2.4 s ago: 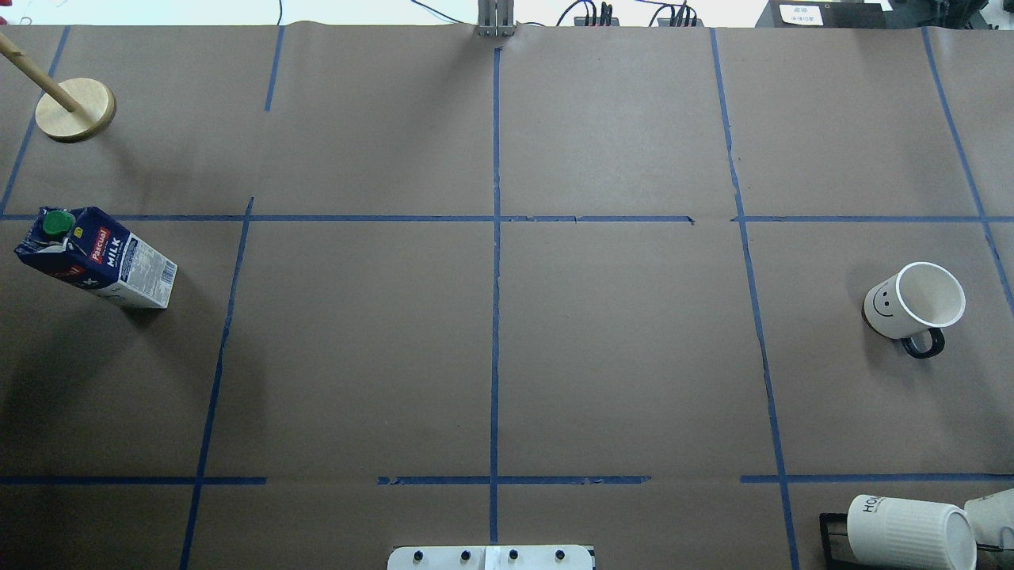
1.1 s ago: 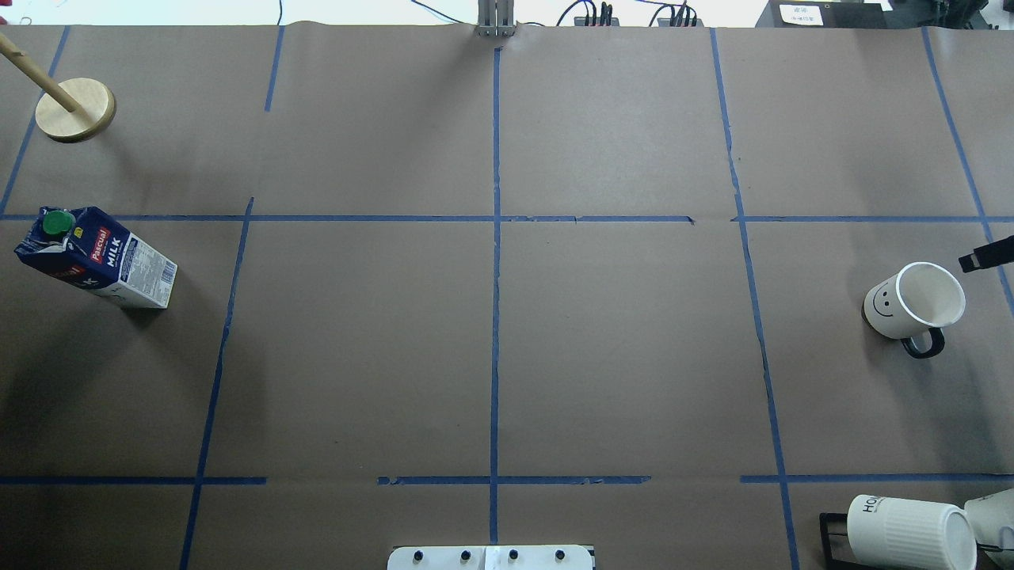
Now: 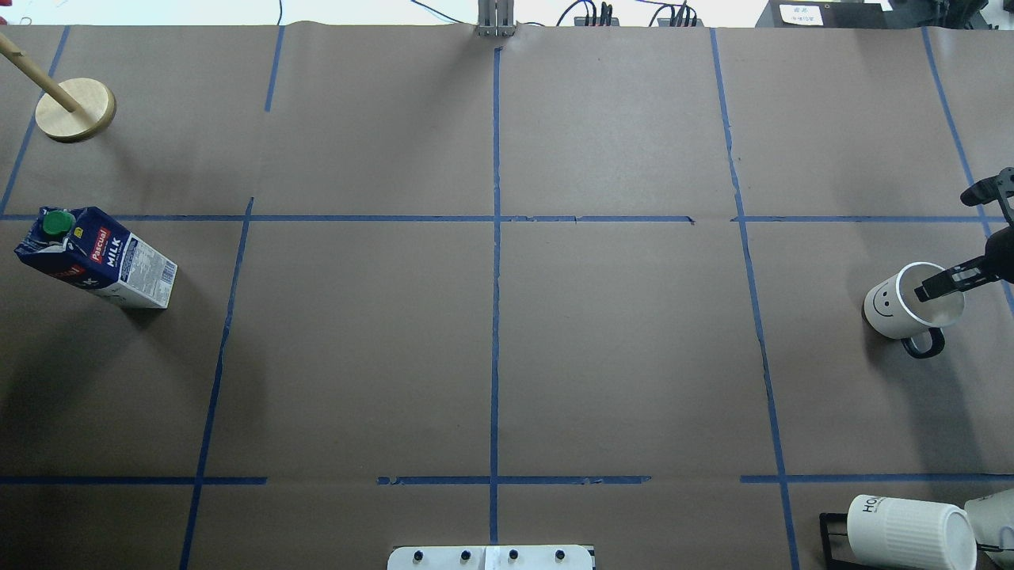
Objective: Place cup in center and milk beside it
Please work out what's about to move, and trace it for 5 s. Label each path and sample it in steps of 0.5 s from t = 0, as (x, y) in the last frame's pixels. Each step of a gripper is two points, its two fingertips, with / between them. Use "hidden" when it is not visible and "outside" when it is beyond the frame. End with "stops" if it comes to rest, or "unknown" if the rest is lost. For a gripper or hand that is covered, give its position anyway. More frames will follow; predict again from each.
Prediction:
white mug with black handle: (914, 304) (899, 289) (815, 259) (685, 220) (595, 218) (527, 237) stops
robot's right gripper: (916, 295)/(958, 282) (925, 287)/(928, 286) (854, 233)/(857, 233) (695, 203)/(698, 202) (587, 202)/(590, 201) (552, 225)/(555, 224) (543, 235)/(553, 231) (537, 199)/(585, 188) (652, 114)/(713, 115) (856, 124)/(917, 121) outside

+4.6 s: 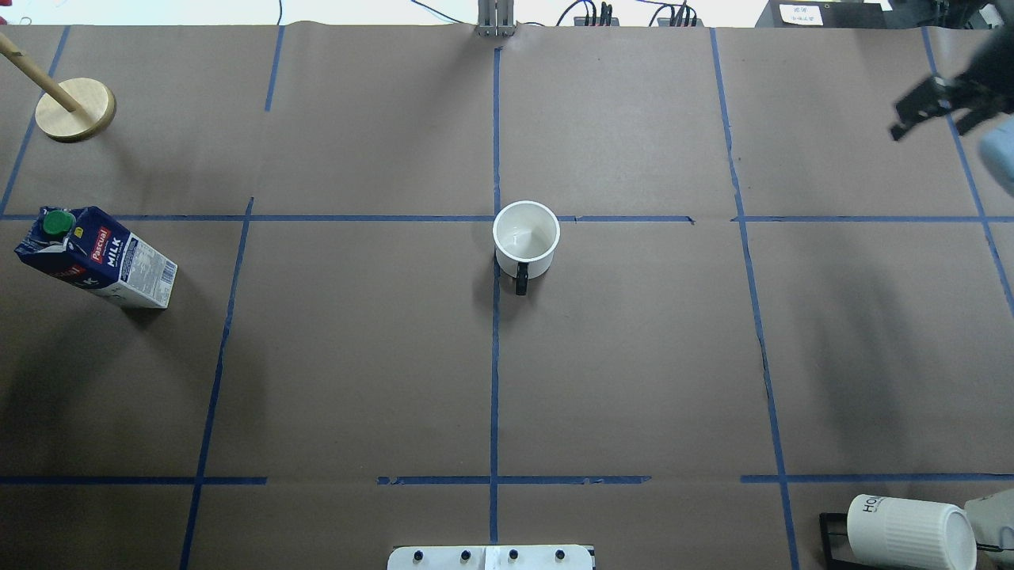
blue milk carton with green cap: (98, 258) (98, 258) (98, 258) (98, 258) (98, 258) (98, 258) (98, 258) (107, 256) (142, 237) (276, 208) (414, 219)
robot's left gripper: outside outside outside outside outside/(55, 193) (19, 210)/(85, 213) (41, 233)/(106, 238) (67, 237)/(102, 240) (108, 202)/(137, 204) (258, 184)/(290, 185) (402, 191)/(432, 191)
robot's right gripper: (896, 138)/(957, 133) outside outside stops

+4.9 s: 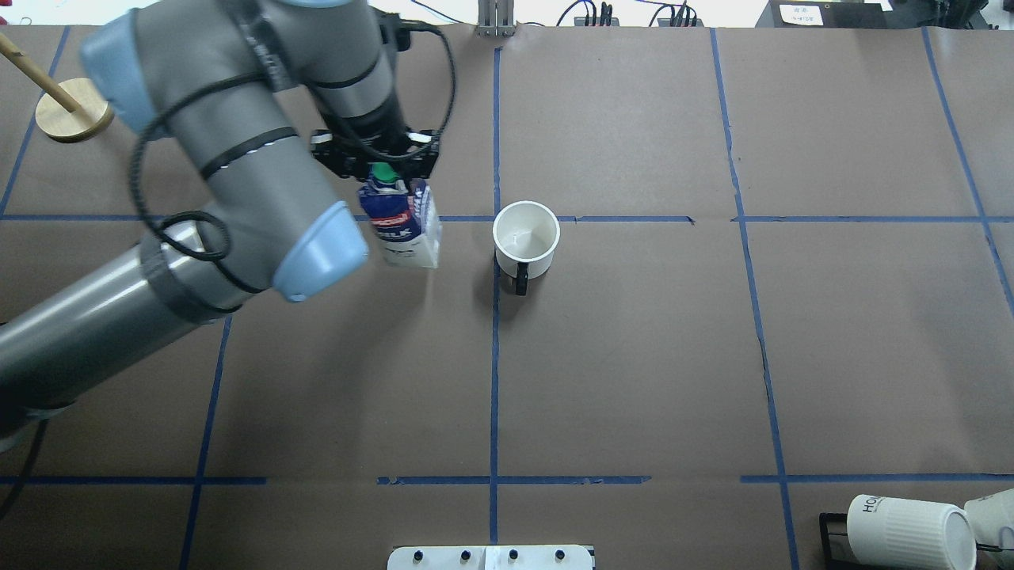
blue milk carton with green cap: (401, 215) (453, 230) stops
robot's left gripper: (376, 188)/(407, 188) (440, 202)/(469, 202) (432, 206)/(473, 206) (410, 188)/(478, 187) (304, 149)/(376, 155) (56, 133)/(120, 153) outside outside outside stops

